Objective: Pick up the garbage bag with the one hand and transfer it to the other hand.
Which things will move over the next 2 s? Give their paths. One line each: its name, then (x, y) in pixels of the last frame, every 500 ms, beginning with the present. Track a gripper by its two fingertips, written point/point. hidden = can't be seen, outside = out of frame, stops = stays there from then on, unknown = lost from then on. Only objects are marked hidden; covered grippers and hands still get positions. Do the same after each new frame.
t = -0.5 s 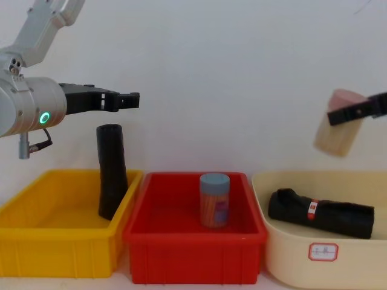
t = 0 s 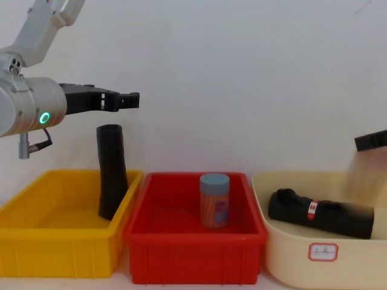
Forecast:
toothpick jar with pink lid: (368, 179) (314, 229) stops
right gripper: (357, 144)/(359, 142) (363, 154)/(363, 152) (362, 144)/(361, 142) (366, 129)/(359, 126) (360, 130)/(353, 127)

